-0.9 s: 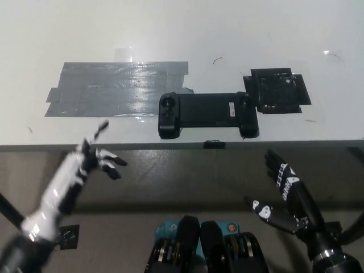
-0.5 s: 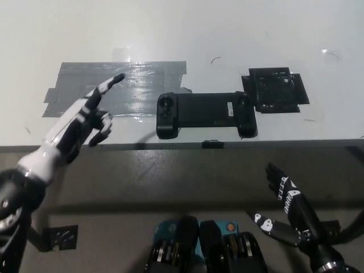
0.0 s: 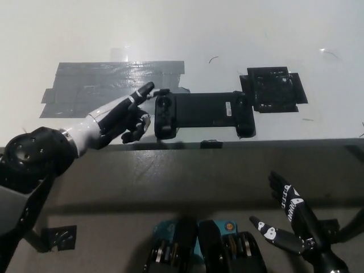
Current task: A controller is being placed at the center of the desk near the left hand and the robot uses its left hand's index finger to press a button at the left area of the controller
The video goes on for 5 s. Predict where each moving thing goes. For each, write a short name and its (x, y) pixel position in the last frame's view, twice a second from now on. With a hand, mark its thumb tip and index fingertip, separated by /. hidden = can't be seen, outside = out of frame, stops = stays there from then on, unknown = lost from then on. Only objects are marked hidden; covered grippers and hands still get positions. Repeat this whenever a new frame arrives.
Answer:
left robot hand: (152, 85)/(168, 91) (153, 97)/(160, 108) (150, 88)/(157, 101) (152, 80)/(162, 100) (156, 81)/(168, 104) (157, 82)/(170, 106) (156, 82)/(169, 107) (154, 84)/(167, 108) (152, 84)/(163, 107) (150, 83)/(160, 106) (151, 85)/(161, 107)
right robot hand: (251, 218)/(272, 172) (251, 216)/(272, 171) (250, 215)/(272, 170) (249, 212)/(270, 165) (248, 210)/(269, 162) (248, 208)/(268, 160) (247, 206)/(268, 159) (247, 205)/(267, 157) (247, 204)/(267, 155) (246, 202)/(266, 153) (244, 200)/(266, 151)

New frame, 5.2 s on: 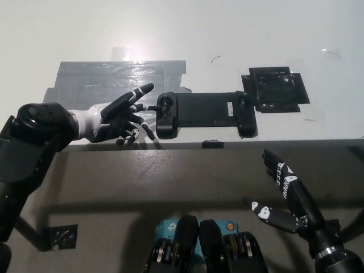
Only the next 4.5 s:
left robot hand: (152, 86)/(161, 109) (155, 86)/(164, 109) (155, 86)/(164, 109) (157, 88)/(165, 109) (159, 90)/(167, 109) (164, 96)/(169, 110) (171, 112)/(179, 123) (174, 114)/(191, 127) (153, 135)/(188, 141) (121, 191)/(176, 185)
right robot hand: (244, 199)/(266, 150) (243, 198)/(265, 149) (243, 198)/(264, 149) (243, 197)/(264, 149) (243, 197)/(263, 149) (242, 197)/(262, 148) (241, 195)/(260, 146) (239, 193)/(259, 144) (240, 202)/(259, 153) (241, 212)/(259, 164)

